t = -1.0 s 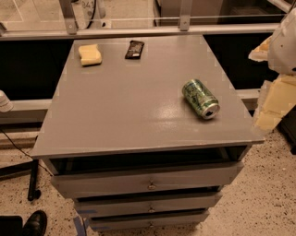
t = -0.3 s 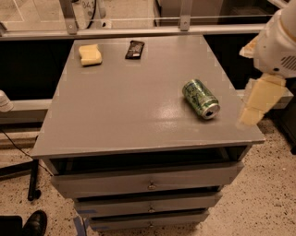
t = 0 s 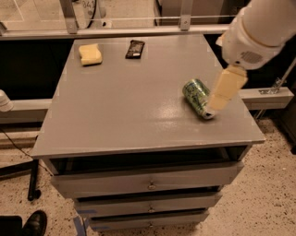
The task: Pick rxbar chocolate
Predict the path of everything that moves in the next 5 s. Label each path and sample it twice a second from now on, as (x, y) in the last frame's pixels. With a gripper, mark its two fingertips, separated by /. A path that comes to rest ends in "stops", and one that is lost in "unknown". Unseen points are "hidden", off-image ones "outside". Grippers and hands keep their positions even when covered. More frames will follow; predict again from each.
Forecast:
robot gripper: (209, 112)/(210, 106) (166, 80)/(169, 75) (151, 70)/(154, 65) (146, 67)/(149, 62) (132, 61)/(134, 56) (118, 55)/(119, 49) (110, 56)/(111, 51) (109, 60)/(110, 56) (111, 64)/(111, 60) (118, 60)/(118, 56) (125, 56)/(124, 53)

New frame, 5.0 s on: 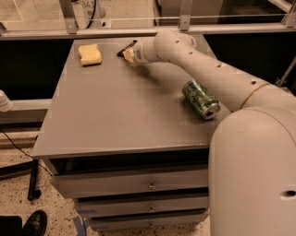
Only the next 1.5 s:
black rxbar chocolate bar: (130, 50) (130, 49) (131, 45) (142, 35)
robot gripper: (125, 56)/(124, 53) (125, 52)/(124, 48) (127, 41)/(127, 37) (141, 24)/(140, 20)

